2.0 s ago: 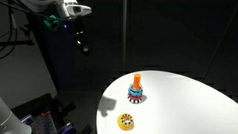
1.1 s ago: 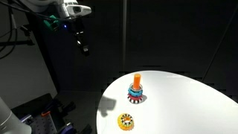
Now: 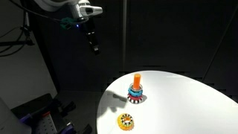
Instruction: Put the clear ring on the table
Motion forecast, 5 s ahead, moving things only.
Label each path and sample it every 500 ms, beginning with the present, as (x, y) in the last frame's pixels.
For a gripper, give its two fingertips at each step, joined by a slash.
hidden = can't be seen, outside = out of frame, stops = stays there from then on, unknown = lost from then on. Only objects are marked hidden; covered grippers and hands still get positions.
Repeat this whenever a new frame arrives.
gripper: (97, 55)/(94, 52) (110, 58)/(106, 53) (122, 63)/(116, 59) (124, 64)/(117, 60) (128, 75)/(122, 68) (131, 82)/(126, 74) (134, 87)/(128, 79) (134, 91)/(129, 82) (135, 92)/(130, 84) (135, 93)/(130, 85) (135, 92)/(131, 87)

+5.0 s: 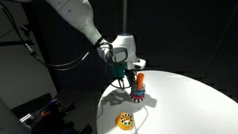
clear ring: (139, 87) (140, 87) (141, 86) (140, 86) (140, 86) (140, 86) (140, 85) (141, 85) (142, 84) (144, 78) (146, 71)
ring stacking toy with orange peg: (138, 90) (140, 89) (140, 89) (139, 88) (139, 88) (139, 88) (140, 87) (141, 87) (141, 87) (143, 87) (145, 87)
gripper: (135, 92)/(131, 87) (134, 89)/(133, 88) (139, 90)/(135, 84) (141, 89)/(135, 81) (140, 89)/(134, 82) (140, 89)/(135, 82) (142, 88)/(137, 81) (144, 88)/(139, 81) (145, 88)/(140, 81) (147, 83)/(142, 76) (148, 75)/(144, 68)

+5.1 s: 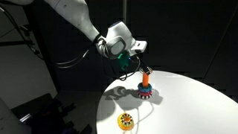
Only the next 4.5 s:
clear ring: (146, 70) (145, 69) (137, 76) (133, 86) (131, 93) (130, 99) (130, 101) (133, 98) stops
gripper: (149, 74)/(144, 67) (148, 73)/(144, 66) (140, 81)/(136, 73) (135, 92)/(131, 83) (132, 100)/(129, 91) (132, 107)/(129, 98) (133, 110)/(129, 100) (129, 106)/(125, 98) (124, 95)/(120, 88) (125, 85)/(120, 78)

